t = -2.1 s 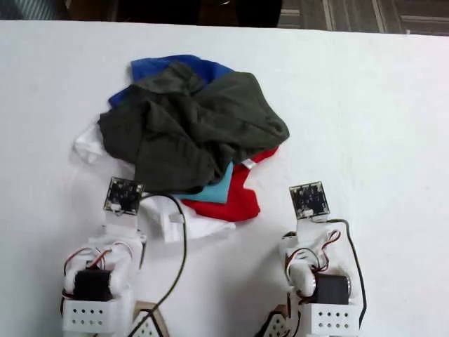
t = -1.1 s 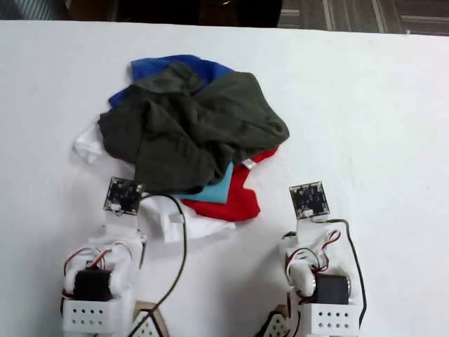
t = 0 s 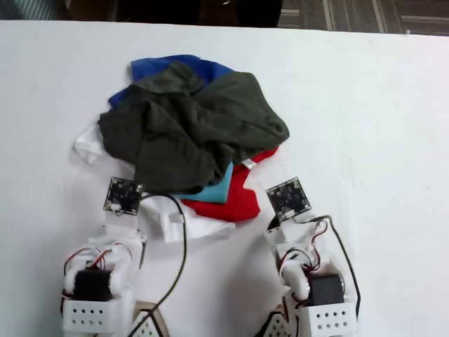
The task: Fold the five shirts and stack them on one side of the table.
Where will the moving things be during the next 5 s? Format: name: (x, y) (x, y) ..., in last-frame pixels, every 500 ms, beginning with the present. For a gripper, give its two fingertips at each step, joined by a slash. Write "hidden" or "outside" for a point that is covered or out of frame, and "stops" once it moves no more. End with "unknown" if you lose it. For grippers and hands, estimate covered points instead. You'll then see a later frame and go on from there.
dark olive shirt: (191, 128) (191, 128) (191, 128) (191, 128) (191, 128) (191, 128) (191, 128) (191, 128) (181, 128) (119, 137) (29, 174)
royal blue shirt: (175, 94) (175, 94) (175, 94) (175, 94) (175, 94) (175, 94) (175, 94) (175, 94) (175, 95) (152, 103) (65, 128)
teal shirt: (185, 156) (185, 156) (185, 156) (185, 156) (185, 156) (185, 156) (185, 156) (185, 156) (170, 158) (112, 161) (44, 172)
left gripper: (129, 237)/(136, 238) (129, 237)/(136, 238) (129, 237)/(136, 238) (120, 219)/(127, 220) (97, 174)/(104, 177) (87, 138)/(95, 141) (112, 128)/(132, 131) (145, 125)/(180, 126) (147, 135)/(159, 140) (112, 132)/(122, 135) outside
right gripper: (276, 217)/(283, 215) (283, 195)/(290, 193) (290, 183)/(298, 180) (293, 193)/(301, 189) (289, 202)/(296, 198) stops

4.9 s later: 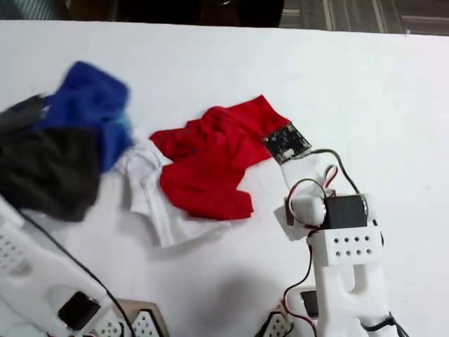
dark olive shirt: (35, 163) (14, 197) (12, 203) (11, 207) stops
royal blue shirt: (81, 121) (33, 144) stops
teal shirt: (55, 163) (20, 197) (15, 218) (11, 235) hidden hidden hidden hidden hidden (11, 235) (11, 235)
white shirt: (149, 180) (149, 180) (149, 180) (134, 177) (99, 171) (63, 164) (34, 164) (32, 171) (44, 174) stops
left gripper: outside outside outside (99, 168)/(136, 193) (61, 172)/(87, 186) (24, 177)/(38, 180) (1, 180)/(8, 176) outside outside outside outside
right gripper: (288, 204)/(295, 199) (287, 200)/(294, 196) (282, 193)/(289, 189) (279, 190)/(286, 187) (279, 190)/(286, 187) (279, 190)/(286, 187) (279, 190)/(286, 187) (265, 191)/(273, 186) (243, 194)/(253, 185) (182, 209)/(198, 190) (168, 215)/(182, 195)

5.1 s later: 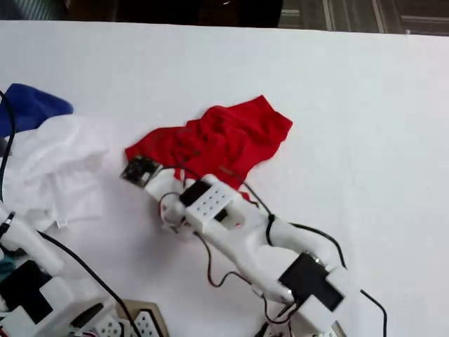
red shirt: (210, 159) (229, 154) (247, 148) (259, 144) (259, 141) (256, 134) (250, 134) (235, 148) (213, 174) (206, 179) (205, 180)
left gripper: outside outside outside (164, 177)/(192, 199) (183, 198)/(210, 221) (176, 172)/(189, 183) (162, 156)/(168, 162) (146, 161)/(153, 167) (123, 170)/(130, 175) (120, 160)/(142, 172) (131, 154)/(157, 179)
right gripper: (167, 216)/(181, 197) (232, 178)/(244, 166) (298, 141)/(306, 136) (337, 118)/(344, 118) (335, 116)/(342, 116) (326, 113)/(333, 113) (316, 114)/(324, 113) (307, 124)/(315, 123) (303, 142)/(311, 141) (292, 156)/(300, 155) (290, 165)/(297, 163)

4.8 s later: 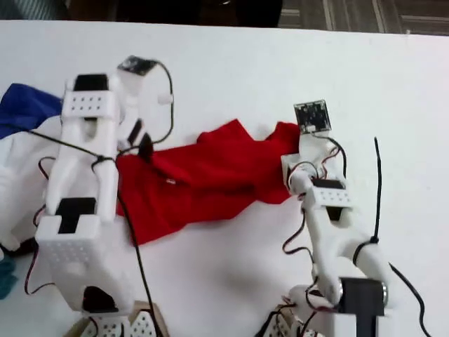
red shirt: (205, 180) (206, 180) (209, 180) (210, 180) (210, 180) (210, 180) (210, 179) (207, 171) (202, 163) (201, 159) (199, 157)
left gripper: (119, 146)/(147, 162) (149, 166)/(173, 204) (163, 160)/(174, 171) (155, 151)/(165, 159) (126, 143)/(148, 163) (134, 158)/(154, 185) (145, 158)/(164, 176) (151, 143)/(166, 156) (156, 127)/(167, 136) (150, 124)/(163, 139) (148, 126)/(159, 138)
right gripper: (289, 164)/(296, 163) (290, 166)/(299, 164) (309, 156)/(328, 154) (287, 192)/(305, 187) (276, 197)/(292, 192) stops

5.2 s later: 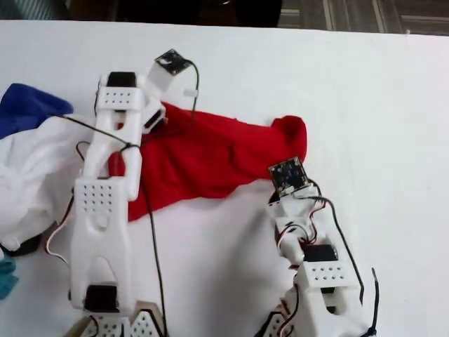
red shirt: (198, 156) (201, 159) (203, 162) (206, 165) (205, 165) (205, 165) (205, 166) (205, 166) (208, 167) (209, 174) (210, 176)
left gripper: (150, 125)/(158, 132) (159, 132)/(166, 139) (149, 154)/(157, 161) (140, 177)/(147, 183) (137, 183)/(144, 188) (134, 188)/(140, 193) (133, 190)/(140, 194) (133, 190)/(140, 194) (138, 192)/(145, 197) (146, 207)/(152, 212) (147, 207)/(154, 212)
right gripper: (274, 195)/(290, 190) (274, 195)/(290, 190) (288, 186)/(307, 184) (302, 176)/(323, 178) (287, 168)/(309, 167) (271, 159)/(295, 157) (269, 168)/(288, 163) (272, 161)/(281, 159) (283, 166)/(291, 163) (283, 209)/(290, 206) (291, 221)/(300, 218)

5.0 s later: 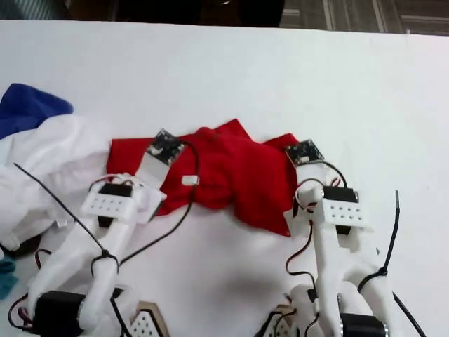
red shirt: (210, 176) (210, 176) (210, 176) (210, 176) (210, 176) (210, 174) (213, 169) (224, 167) stops
left gripper: (147, 207)/(154, 212) (147, 207)/(154, 212) (147, 207)/(154, 212) (147, 207)/(154, 212) (147, 207)/(154, 212) (147, 207)/(154, 212) (146, 203)/(155, 210) (140, 183)/(161, 198) (149, 205)/(168, 230) (147, 204)/(166, 220) (150, 209)/(157, 216)
right gripper: (291, 221)/(300, 218) (289, 220)/(304, 216) (281, 229)/(299, 223) (279, 228)/(294, 222) (279, 220)/(289, 217) (283, 216)/(291, 214) (307, 194)/(314, 192) (346, 164)/(353, 164) stops

